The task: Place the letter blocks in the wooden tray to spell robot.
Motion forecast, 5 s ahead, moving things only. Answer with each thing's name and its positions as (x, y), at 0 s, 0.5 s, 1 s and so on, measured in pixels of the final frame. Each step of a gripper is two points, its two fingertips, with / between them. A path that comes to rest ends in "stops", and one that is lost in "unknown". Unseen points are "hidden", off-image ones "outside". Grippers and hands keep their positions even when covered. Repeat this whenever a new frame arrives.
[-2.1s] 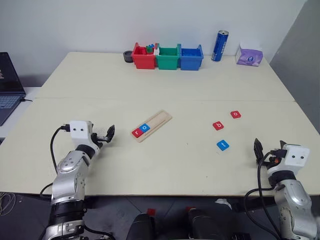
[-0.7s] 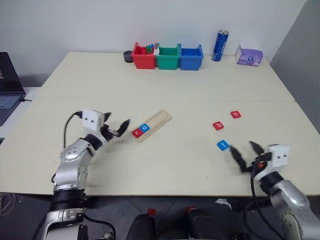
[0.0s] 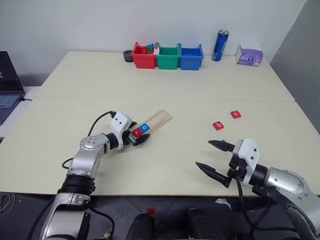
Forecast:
wooden tray: (151, 126) (152, 126) (158, 131) (177, 148) (183, 153) (186, 156) (185, 157) (184, 157) stops
red letter r block: (137, 133) (138, 133) (143, 136) (159, 148) (165, 151) stops
blue letter o block: (145, 128) (145, 128) (151, 131) (170, 146) (174, 151) (177, 153) stops
red letter b block: (218, 125) (218, 125) (219, 126) (223, 127) (222, 127) (222, 127) (221, 127) (220, 126) (219, 126) (218, 126) (223, 143)
left gripper: (150, 134)/(137, 122) (151, 136)/(139, 125) (154, 141)/(144, 129) (167, 158)/(164, 141) (171, 162)/(170, 144) (173, 165)/(174, 146) (169, 162)/(171, 142) (162, 158)/(163, 137) (156, 156)/(154, 134) (151, 154)/(148, 131) (152, 157)/(150, 134)
right gripper: (195, 162)/(208, 142) (192, 165)/(204, 143) (191, 168)/(203, 145) (196, 177)/(206, 153) (198, 180)/(209, 155) (205, 182)/(215, 158) (207, 180)/(217, 156) (208, 165)/(220, 146) (209, 144)/(222, 132) (211, 127)/(223, 122) (217, 145)/(228, 140)

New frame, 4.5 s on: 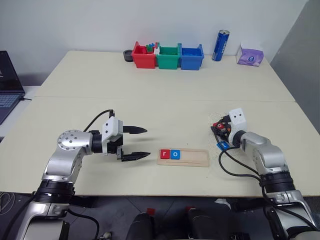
red letter b block: (218, 126) (223, 143) (227, 160) (228, 161) (228, 160) (227, 161) (220, 160) (203, 157) (188, 155) stops
left gripper: (151, 154)/(148, 131) (152, 157)/(150, 134) (154, 160)/(153, 137) (153, 161)/(152, 138) (153, 160)/(151, 138) (152, 163)/(151, 140) (152, 165)/(152, 141) (153, 165)/(153, 141) (154, 166)/(154, 142) stops
right gripper: (211, 127)/(223, 122) (217, 145)/(228, 140) (223, 162)/(234, 157) (218, 152)/(237, 147) (222, 170)/(230, 151) (223, 169)/(228, 155) (216, 165)/(219, 155) (199, 161)/(202, 151) (185, 159)/(187, 149) (184, 160)/(187, 149) (182, 163)/(186, 146)

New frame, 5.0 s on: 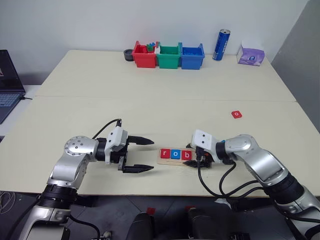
red letter o block: (237, 115) (236, 114) (235, 114) (235, 114) (235, 121) (231, 153) (226, 160) (226, 160) (226, 161) (223, 160) (203, 155)
left gripper: (154, 167)/(154, 143) (156, 165)/(156, 141) (159, 163)/(158, 139) (158, 162)/(157, 139) (156, 164)/(155, 141) (152, 169)/(151, 146) (153, 168)/(153, 145) stops
right gripper: (182, 163)/(186, 146) (199, 141)/(210, 129) (216, 119)/(234, 112) (225, 114)/(240, 109) (230, 123)/(241, 120) (226, 155)/(238, 152) (220, 159)/(233, 155) (219, 142)/(239, 139) (221, 156)/(232, 147) (219, 166)/(223, 153) (201, 160)/(205, 150)

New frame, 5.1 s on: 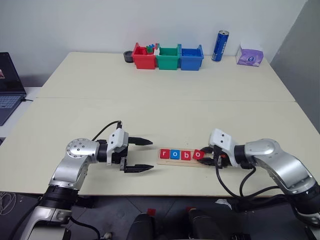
red letter o block: (198, 155) (199, 155) (199, 155) (198, 155) (197, 156) (197, 156) (195, 156) (192, 156) stops
right gripper: (197, 160)/(201, 149) (197, 160)/(200, 149) (198, 160)/(200, 149) (197, 162)/(199, 147) (199, 162)/(200, 146) (202, 158)/(204, 150) (201, 157)/(202, 155) (197, 157)/(198, 155) (201, 151)/(204, 146) (211, 145)/(221, 136) (216, 148)/(230, 141)

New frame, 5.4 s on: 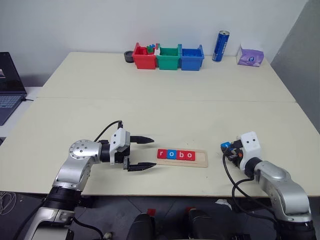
blue letter t block: (226, 146) (225, 153) (222, 158) (221, 160) (220, 160) (209, 159) (203, 155) (201, 154) stops
right gripper: (222, 149)/(232, 143) (214, 153)/(227, 145) (203, 156)/(219, 144) (209, 163)/(219, 149) (215, 166)/(218, 155) (205, 164)/(207, 153) (200, 160)/(201, 149) (197, 159)/(199, 149) (197, 161)/(198, 148) (196, 162)/(198, 144) (202, 162)/(206, 140)

